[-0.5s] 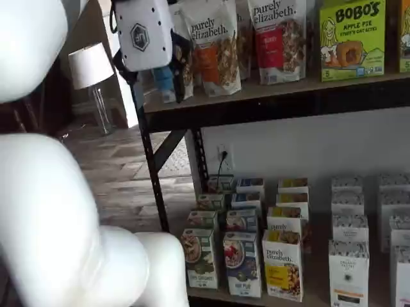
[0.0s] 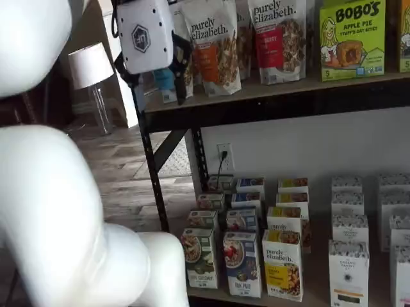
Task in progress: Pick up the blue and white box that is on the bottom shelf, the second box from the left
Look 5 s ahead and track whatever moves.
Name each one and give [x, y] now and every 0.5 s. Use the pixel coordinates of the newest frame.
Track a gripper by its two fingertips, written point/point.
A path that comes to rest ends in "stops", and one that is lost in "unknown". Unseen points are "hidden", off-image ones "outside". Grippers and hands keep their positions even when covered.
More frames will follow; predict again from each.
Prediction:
gripper: [142, 105]/[179, 99] [149, 116]/[185, 111] [159, 137]/[194, 133] [168, 158]/[201, 155] [176, 175]/[208, 174] [181, 193]/[212, 192] [186, 207]/[216, 207] [190, 219]/[218, 219] [194, 225]/[222, 226] [193, 231]/[220, 231] [193, 238]/[218, 239]

